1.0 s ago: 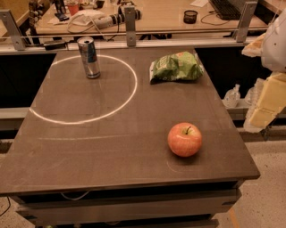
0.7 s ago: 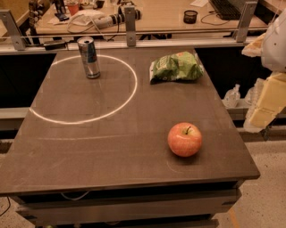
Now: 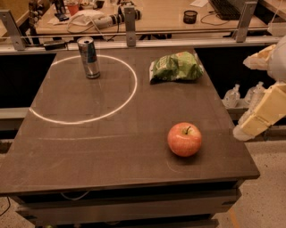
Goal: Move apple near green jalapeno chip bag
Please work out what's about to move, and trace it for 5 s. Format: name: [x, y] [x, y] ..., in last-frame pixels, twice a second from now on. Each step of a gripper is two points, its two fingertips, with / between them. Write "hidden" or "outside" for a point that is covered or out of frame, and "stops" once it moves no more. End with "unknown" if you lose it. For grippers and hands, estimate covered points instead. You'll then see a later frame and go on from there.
red apple: [185, 139] [185, 139] [185, 139] [185, 139] [185, 139] [185, 139] [185, 140] [186, 138] [192, 130] [200, 111] [200, 94]
robot gripper: [237, 135]/[244, 63] [215, 145]/[228, 73] [194, 154]/[210, 81] [179, 160]/[198, 91] [172, 167]/[191, 101] [169, 172]/[189, 108] [169, 165]/[184, 116] [170, 152]/[182, 120] [175, 142]/[188, 114] [182, 120]/[196, 99] [183, 100]/[196, 83]

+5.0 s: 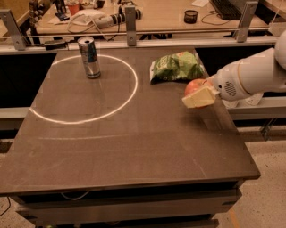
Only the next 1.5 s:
red apple: [200, 94] [193, 85] [186, 84] [184, 86]
robot gripper: [183, 100]/[196, 83] [178, 93]/[189, 76] [172, 92]/[183, 75] [170, 95]/[180, 78]

